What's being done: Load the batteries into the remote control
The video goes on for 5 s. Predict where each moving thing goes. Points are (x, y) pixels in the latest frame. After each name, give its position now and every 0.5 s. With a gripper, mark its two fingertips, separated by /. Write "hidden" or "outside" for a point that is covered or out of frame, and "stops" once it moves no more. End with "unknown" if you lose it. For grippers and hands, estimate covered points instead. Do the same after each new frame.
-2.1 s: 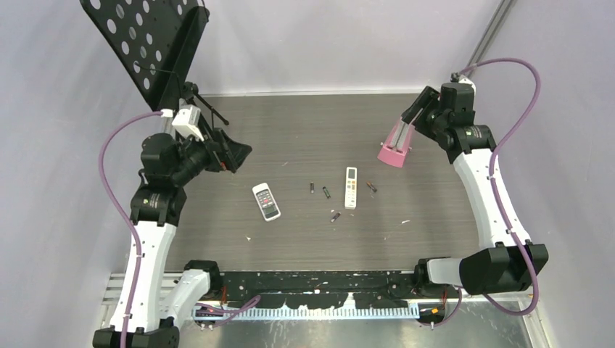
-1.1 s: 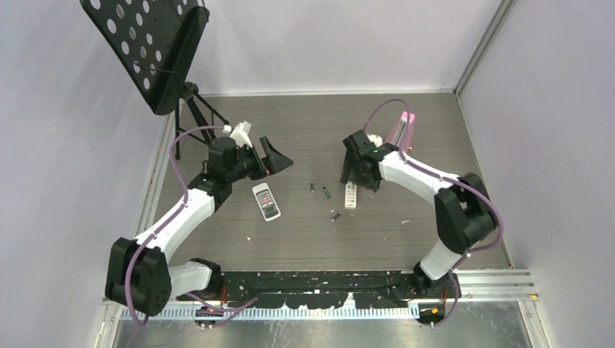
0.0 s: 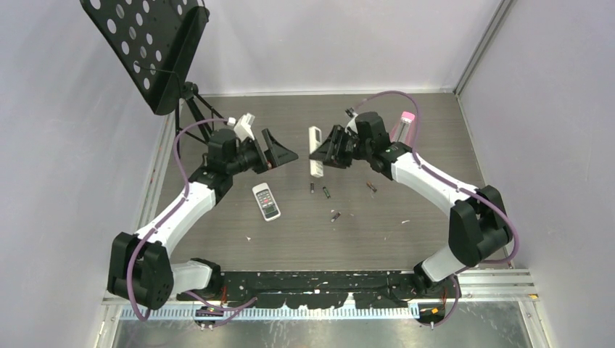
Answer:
slim white remote control: (315, 151) (296, 140) (293, 147) (285, 157) (274, 168) (274, 167) (281, 156) (295, 134) (290, 141) (295, 148) (303, 152)
white battery cover: hidden hidden (299, 166) (293, 172) (283, 180) (284, 179) (291, 171) (306, 150) (302, 156) (307, 162) (316, 168)
robot's left gripper: (282, 161)/(297, 155) (297, 146)/(302, 138) (298, 143)/(300, 138) (282, 157)/(287, 150) (272, 170)/(278, 161) (271, 171)/(276, 162) (279, 160)/(291, 144) (288, 144)/(290, 133) (292, 138)/(292, 136) (295, 145)/(296, 143) (303, 150)/(304, 147)
robot's right gripper: (311, 158)/(319, 162) (294, 146)/(295, 151) (294, 154)/(295, 159) (293, 164)/(306, 167) (285, 179)/(298, 176) (279, 179)/(283, 179) (292, 161)/(296, 161) (302, 147)/(303, 148) (296, 152)/(297, 154) (305, 158)/(308, 164) (318, 164)/(319, 168)

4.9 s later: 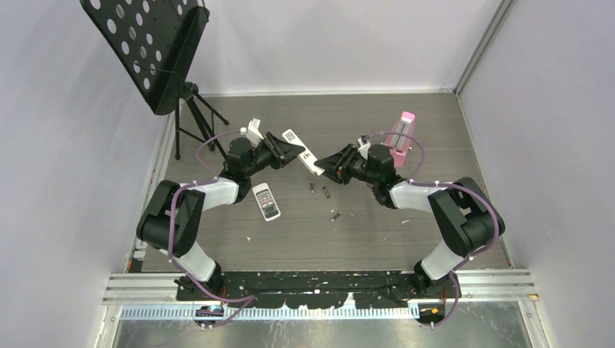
slim white remote control: (303, 152) (302, 153) (302, 157) (303, 161) (304, 164) (296, 162) (274, 158) (281, 163) (299, 161) (312, 152) (311, 150)
white battery cover: (315, 167) (321, 171) (329, 178) (347, 189) (355, 206) stops
robot's left gripper: (302, 150)/(303, 147) (303, 151)/(306, 149) (302, 155)/(304, 154) (306, 164)/(309, 165) (306, 162)/(308, 164) (296, 156)/(299, 158) (272, 157)/(277, 156) (279, 160)/(283, 160) (300, 158)/(303, 158) (316, 150)/(317, 150) (316, 149)/(317, 148)
robot's right gripper: (316, 163)/(318, 168) (322, 170)/(323, 171) (331, 177)/(331, 177) (350, 196)/(350, 197) (357, 194)/(369, 200) (327, 189)/(339, 189) (322, 193)/(329, 191) (329, 190)/(330, 190) (333, 161)/(334, 161) (319, 162)/(320, 162) (317, 159)/(319, 159)

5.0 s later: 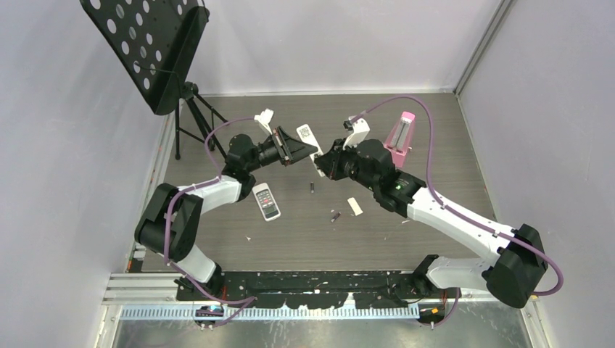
slim white remote control: (311, 150) (312, 152) (313, 153) (313, 154) (312, 150) (311, 144) (309, 138) stops
small black battery: hidden hidden (319, 164) (319, 164) (319, 161) (318, 156) (317, 151) stops
robot's left gripper: (316, 149)/(317, 148) (317, 151)/(317, 149) (317, 152)/(318, 151) (317, 151)/(318, 149) (316, 145)/(317, 144) (309, 136)/(310, 135) stops
robot's right gripper: (317, 160)/(319, 159) (318, 160)/(320, 160) (317, 165)/(321, 163) (319, 167)/(327, 165) (319, 157)/(339, 161) (323, 144)/(337, 159) (313, 135)/(322, 151) (310, 137)/(317, 149) stops

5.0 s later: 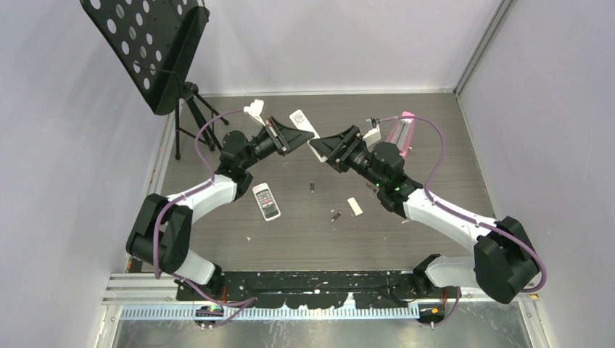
slim white remote control: (308, 136) (298, 142) (290, 153) (287, 157) (287, 158) (288, 159) (288, 159) (292, 163) (309, 179) (317, 187) (321, 187)
small black battery: (316, 149) (305, 156) (296, 166) (293, 171) (293, 173) (293, 173) (294, 173) (298, 177) (313, 192) (320, 198) (323, 199)
small black battery: (335, 216) (335, 216) (335, 216) (335, 216) (335, 216) (336, 216) (337, 217) (337, 216) (336, 207) (331, 204) (328, 202)
robot's left gripper: (312, 134)/(313, 133) (299, 141)/(301, 140) (287, 152)/(290, 152) (288, 156)/(291, 156) (288, 157)/(291, 157) (288, 157)/(291, 157) (288, 157)/(292, 157) (291, 160)/(293, 160) (310, 180)/(312, 179) (319, 188)/(321, 185) (322, 188)/(324, 186)
robot's right gripper: (312, 141)/(318, 151) (341, 151)/(351, 157) (332, 198)/(347, 202) (331, 210)/(342, 211) (332, 214)/(340, 215) (334, 217)/(338, 218) (336, 216)/(339, 216) (337, 216)/(338, 216) (338, 206)/(340, 205) (330, 201)/(331, 201) (328, 200)/(329, 200)

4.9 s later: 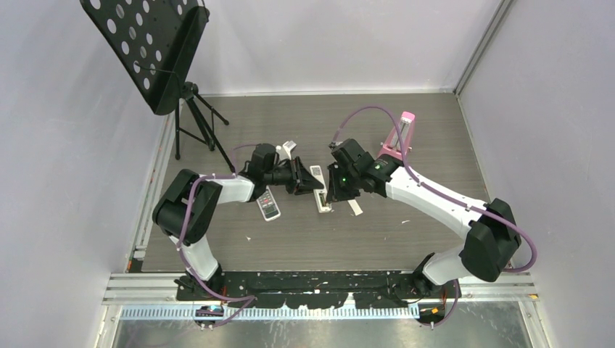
slim white remote control: (321, 188) (322, 183) (323, 178) (323, 171) (322, 162) (322, 161) (321, 160) (321, 160) (320, 160) (318, 162) (316, 166)
small black battery: (323, 200) (325, 195) (327, 190) (328, 182) (328, 172) (328, 169) (327, 169) (326, 170) (324, 173) (322, 177) (320, 181)
small black battery: (328, 202) hidden hidden hidden (331, 167) (331, 167) (330, 167) (329, 168) (327, 172) (325, 176) (323, 180)
robot's left gripper: (321, 189)/(323, 186) (323, 186)/(325, 184) (325, 182)/(326, 179) (326, 171)/(326, 167) (324, 160)/(324, 156) (324, 160)/(324, 156) (324, 159)/(324, 155) (324, 159)/(324, 155) (323, 156)/(324, 154) (320, 163)/(321, 162) (318, 168)/(319, 167)
robot's right gripper: (329, 200)/(330, 200) (327, 201)/(330, 200) (328, 192)/(337, 191) (326, 173)/(344, 178) (330, 164)/(344, 175) (334, 159)/(338, 166) (331, 163)/(335, 170) (329, 165)/(331, 169) (334, 160)/(340, 172) (331, 176)/(338, 178) (329, 188)/(335, 189)

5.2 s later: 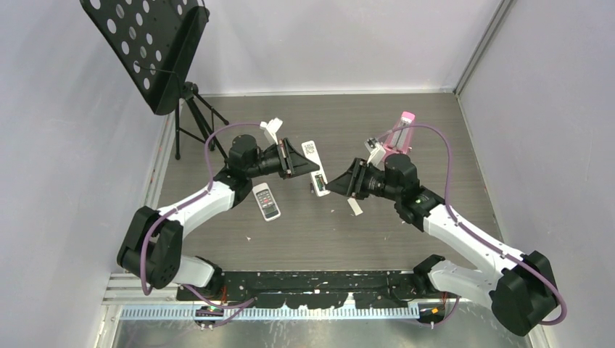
slim white remote control: (315, 168) (315, 168) (316, 171) (315, 174) (313, 179) (308, 185) stops
small black battery: (319, 183) (320, 182) (320, 184) (318, 188) (315, 194) (311, 199) stops
small black battery: (322, 182) (322, 181) (323, 183) (322, 187) (319, 193) (314, 198) stops
robot's left gripper: (318, 168)/(319, 167) (317, 167)/(319, 166) (318, 169)/(320, 168) (317, 173)/(319, 171) (313, 179)/(315, 178) (306, 189)/(309, 188) stops
robot's right gripper: (327, 186)/(332, 187) (327, 183)/(329, 183) (328, 184)/(333, 183) (325, 185)/(328, 184) (329, 182)/(347, 182) (352, 205)/(369, 204) (351, 214)/(367, 211) (353, 214)/(365, 211) (353, 214)/(363, 212) (354, 214)/(362, 213) (347, 214)/(354, 213)

